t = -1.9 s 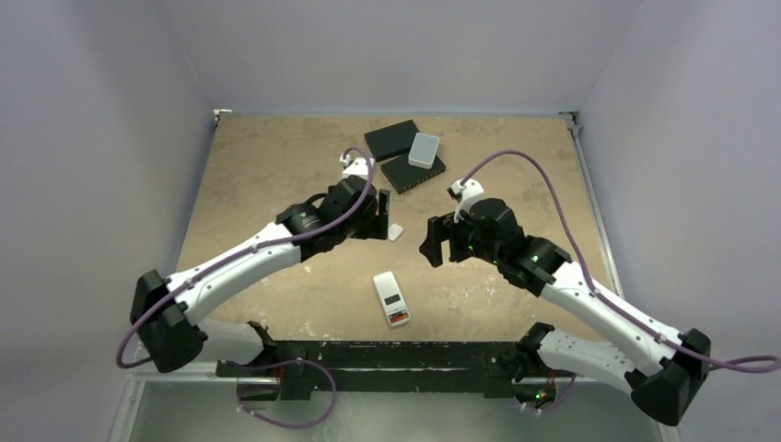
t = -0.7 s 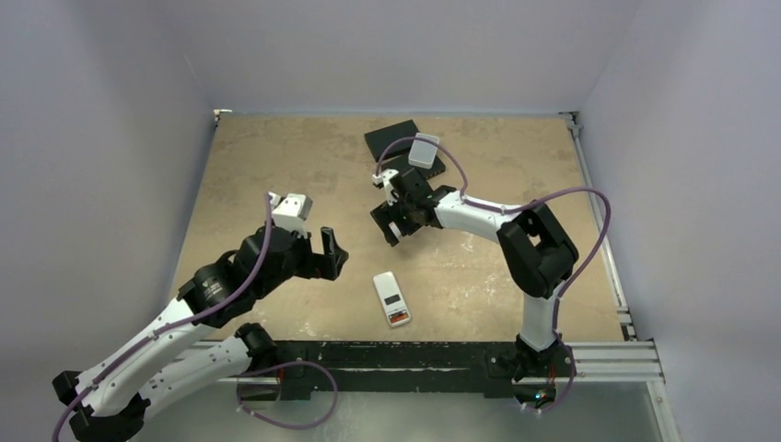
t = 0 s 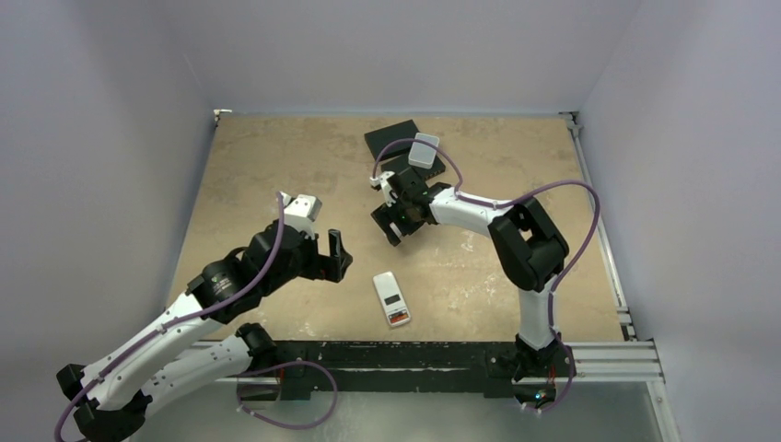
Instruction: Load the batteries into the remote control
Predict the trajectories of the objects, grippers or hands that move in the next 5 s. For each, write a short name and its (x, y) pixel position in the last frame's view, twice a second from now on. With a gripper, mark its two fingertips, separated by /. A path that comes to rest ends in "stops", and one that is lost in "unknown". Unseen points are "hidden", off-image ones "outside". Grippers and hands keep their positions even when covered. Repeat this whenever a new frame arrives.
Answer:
small white battery cover: (395, 231) (395, 231) (395, 231) (395, 231) hidden hidden hidden hidden (423, 288) stops
robot's left gripper: (314, 248)/(350, 257) (314, 249)/(350, 257) (313, 248)/(350, 257) (313, 248)/(350, 257) (313, 248)/(350, 257) (313, 248)/(349, 257) (315, 248)/(351, 257) (346, 253)/(379, 260) (391, 254)/(420, 260) (405, 261)/(431, 267) (392, 266)/(419, 272)
robot's right gripper: (391, 240)/(412, 223) (388, 243)/(407, 226) (387, 243)/(405, 227) (386, 242)/(403, 227) (387, 241)/(401, 229) (389, 240)/(402, 229) (392, 255)/(407, 244) (409, 285)/(425, 274) (420, 294)/(436, 284) stops

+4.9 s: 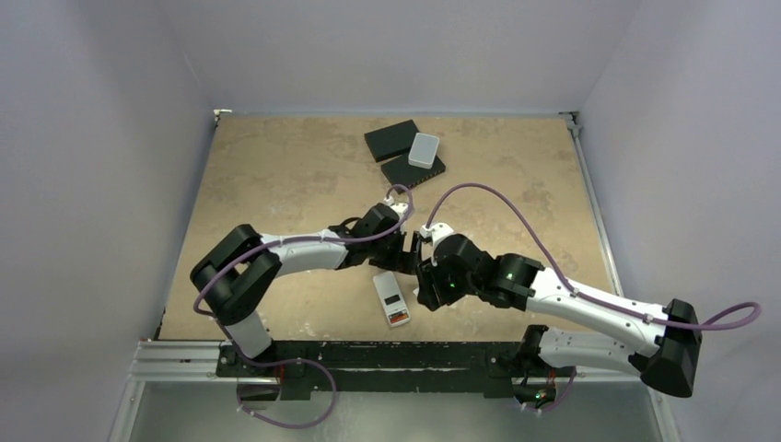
robot's left gripper: (396, 264)/(422, 270) (381, 272)/(408, 278) (371, 280)/(399, 286) (360, 284)/(388, 289) (343, 262)/(374, 267) (324, 257)/(356, 264) stops
robot's right gripper: (420, 298)/(436, 288) (422, 300)/(438, 289) (421, 302)/(437, 292) (417, 308)/(432, 296) (411, 311)/(424, 298) (402, 313)/(415, 298) stops

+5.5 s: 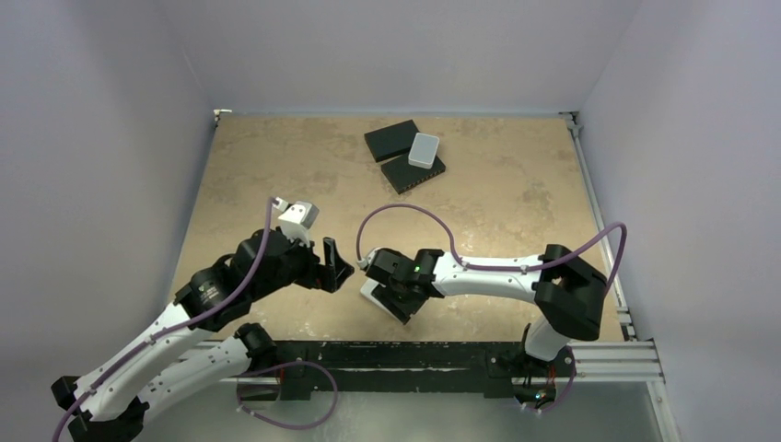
robot's left gripper: (321, 258)/(352, 268) (321, 258)/(352, 268) (322, 259)/(353, 269) (321, 259)/(352, 269) (321, 259)/(352, 269) (321, 259)/(351, 269) (321, 259)/(351, 270) (321, 259)/(352, 270) (322, 259)/(353, 270) (327, 261)/(357, 269) (351, 285)/(375, 290)

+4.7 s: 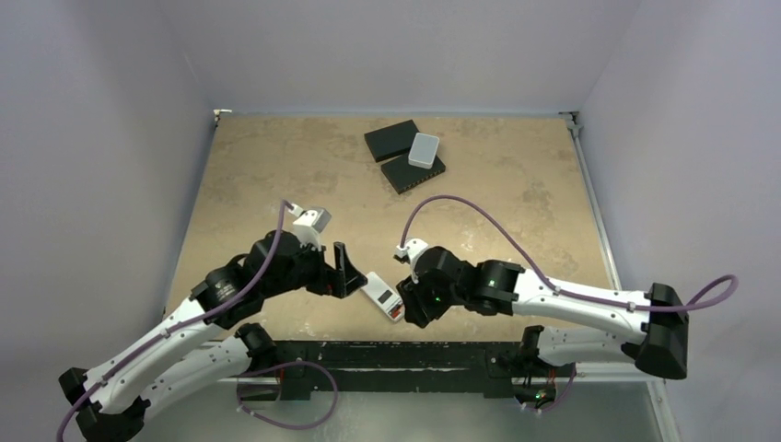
small white battery cover: hidden (392, 306) (384, 306) (380, 306) (377, 305) (376, 303) (376, 302) (369, 298) stops
robot's left gripper: (339, 272)/(366, 279) (361, 295)/(381, 298) (372, 299)/(384, 297) (377, 300)/(382, 299) (379, 300)/(380, 300) (380, 299)/(380, 299) (378, 298)/(378, 297) (371, 293)/(371, 293) stops
robot's right gripper: (407, 317)/(421, 303) (395, 315)/(405, 298) (385, 316)/(392, 296) (378, 315)/(385, 294) (377, 315)/(385, 293) (379, 322)/(392, 281) (391, 323)/(402, 280) (386, 319)/(394, 276) (378, 321)/(384, 276) (371, 315)/(377, 270) (373, 322)/(376, 278)

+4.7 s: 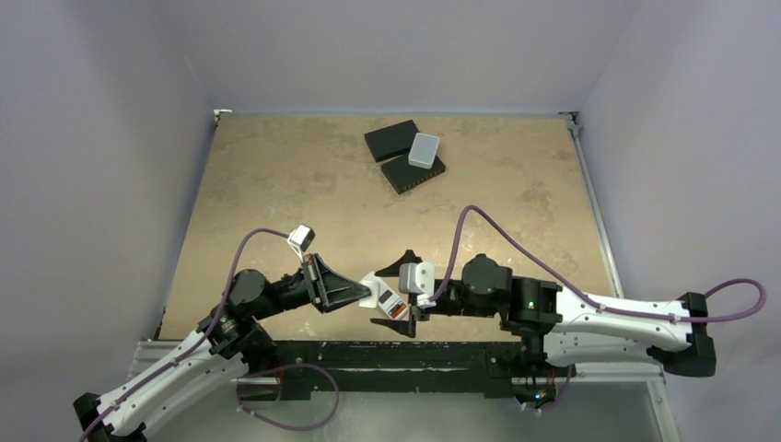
robot's left gripper: (370, 289)/(370, 289) (370, 290)/(370, 290) (370, 290)/(370, 290) (370, 291)/(370, 290) (370, 292)/(370, 291) (369, 296)/(372, 293) (351, 273)/(359, 272) (326, 260)/(340, 263) (326, 264)/(342, 269) stops
robot's right gripper: (371, 319)/(375, 274) (374, 321)/(377, 279) (374, 317)/(377, 280) (373, 314)/(376, 283) (374, 311)/(376, 285) (380, 306)/(387, 282) (392, 315)/(404, 296) (394, 319)/(408, 303) stops

